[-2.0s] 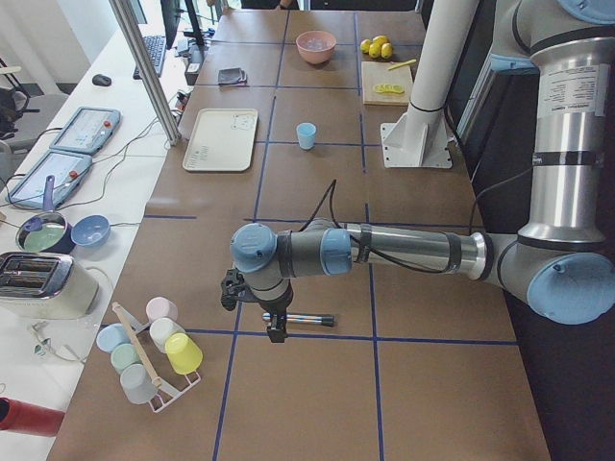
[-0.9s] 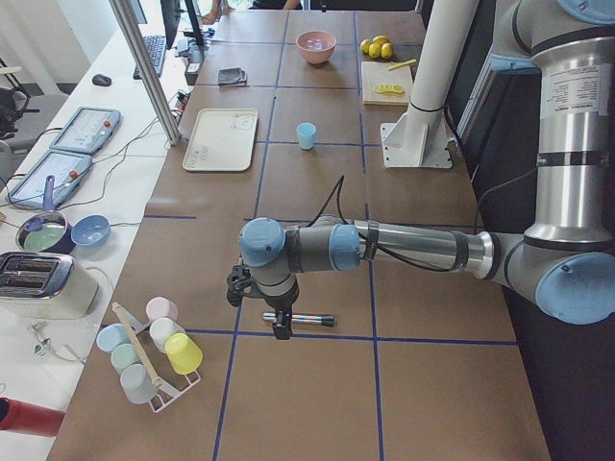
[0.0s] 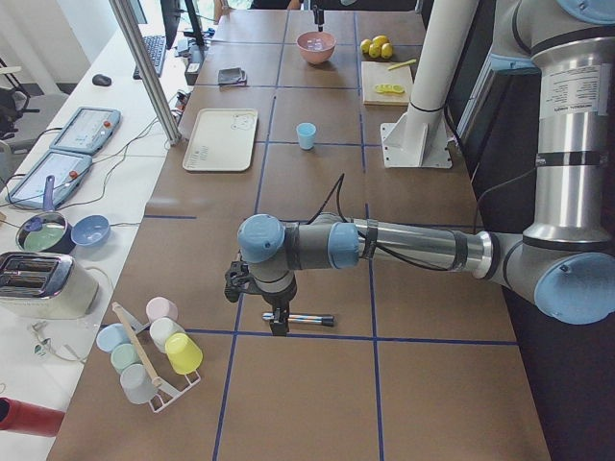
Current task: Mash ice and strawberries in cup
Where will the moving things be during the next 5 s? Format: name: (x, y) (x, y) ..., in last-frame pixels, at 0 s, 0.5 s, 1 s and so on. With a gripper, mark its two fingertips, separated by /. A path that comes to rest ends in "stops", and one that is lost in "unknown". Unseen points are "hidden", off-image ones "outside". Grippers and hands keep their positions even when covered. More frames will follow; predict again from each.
clear ice cube: hidden hidden hidden (310, 45) (310, 45) (310, 45) (310, 44) (309, 58) (308, 78) (307, 99) (307, 116)
robot's right gripper: (320, 35)/(316, 28) (313, 42)/(311, 34) (311, 46)/(311, 38) (310, 48)/(310, 41) (310, 49)/(310, 43) (310, 49)/(310, 44) (310, 48)/(310, 46) (305, 43)/(305, 41) (303, 66)/(304, 64) (307, 105)/(308, 104) (307, 118)/(308, 117)

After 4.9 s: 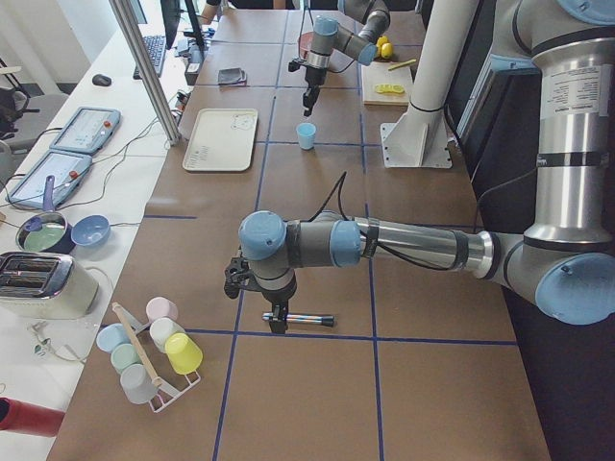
robot's right gripper: (307, 117)/(308, 116) (307, 121)/(309, 119) (304, 118)/(310, 113) (306, 87)/(311, 81) (309, 55)/(313, 49) (316, 47)/(322, 40) (318, 44)/(325, 38) (313, 46)/(322, 39) stops

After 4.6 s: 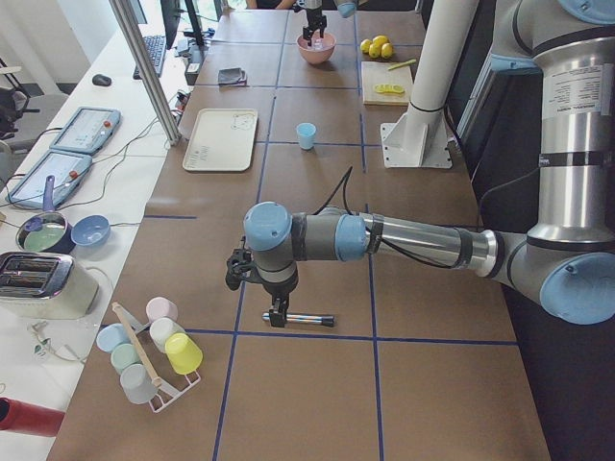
clear ice cube: hidden hidden hidden hidden hidden (316, 48) (316, 48) (315, 48) (311, 63) (309, 83) (309, 109)
robot's left gripper: (283, 321)/(289, 287) (285, 316)/(292, 282) (286, 313)/(293, 279) (284, 308)/(292, 275) (283, 307)/(291, 273) (283, 307)/(291, 273) (283, 306)/(291, 273) (283, 306)/(290, 272) (288, 310)/(295, 275) stops
robot's right gripper: (310, 49)/(321, 41) (312, 50)/(323, 43) (312, 51)/(324, 44) (312, 51)/(324, 44) (312, 52)/(324, 45) (313, 53)/(323, 46) (316, 52)/(320, 50) (314, 50)/(317, 48) (305, 54)/(308, 53) (308, 88)/(311, 87) (307, 115)/(310, 114)

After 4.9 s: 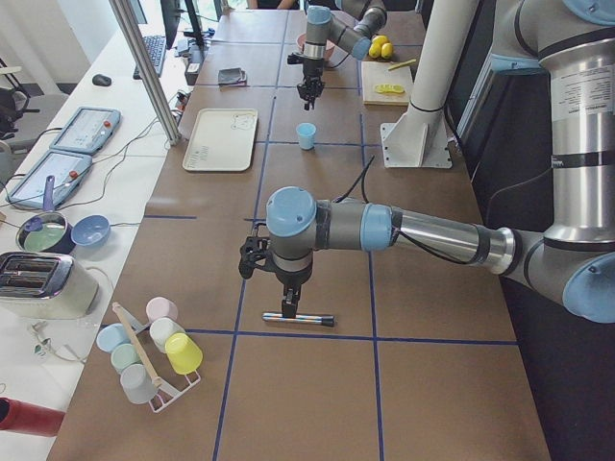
robot's right gripper: (307, 112)/(311, 111) (306, 122)/(309, 121) (303, 125)/(311, 123) (299, 106)/(313, 102) (308, 64)/(316, 59) (318, 47)/(318, 38) (321, 45)/(318, 35) (319, 47)/(317, 36) (320, 48)/(317, 38) (320, 48)/(318, 39) (320, 47)/(319, 43)

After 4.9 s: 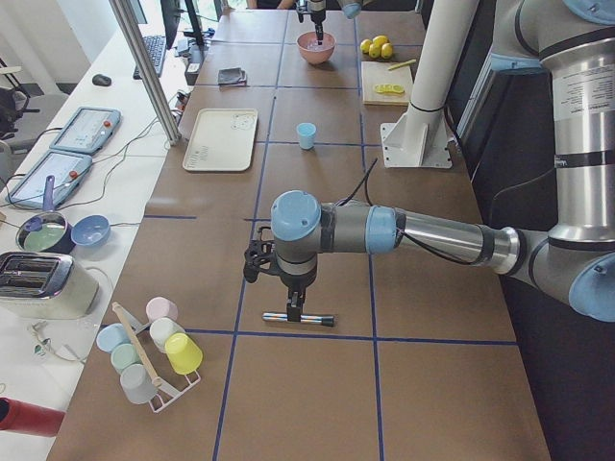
clear ice cube: (320, 45) (315, 53) (311, 60) (307, 69) (307, 88) (307, 107) (307, 121) hidden hidden hidden hidden
robot's left gripper: (296, 316)/(302, 281) (297, 316)/(302, 281) (297, 316)/(302, 281) (297, 317)/(302, 283) (297, 318)/(302, 284) (297, 318)/(302, 284) (297, 316)/(302, 282) (298, 314)/(304, 280) (298, 305)/(305, 272) (294, 281)/(304, 252) (290, 271)/(298, 245)
robot's right gripper: (320, 48)/(318, 42) (317, 47)/(317, 44) (307, 46)/(307, 44) (308, 74)/(309, 73) (312, 112)/(314, 110) (309, 120)/(311, 118) (307, 124)/(309, 122) (307, 124)/(312, 119) (305, 109)/(313, 104) (301, 63)/(309, 60) (306, 39)/(311, 35)

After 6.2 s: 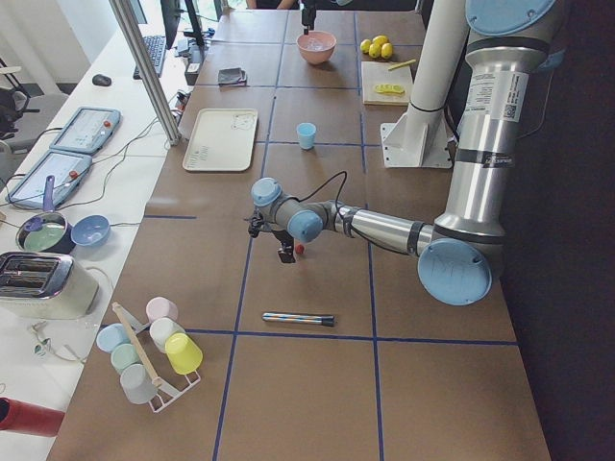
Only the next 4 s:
robot's left gripper: (293, 261)/(299, 238) (294, 259)/(300, 239) (296, 252)/(299, 243) (291, 202)/(292, 195) (298, 147)/(298, 141) (308, 129)/(307, 122) (308, 125)/(307, 119) (305, 128)/(305, 118) (299, 136)/(298, 123)

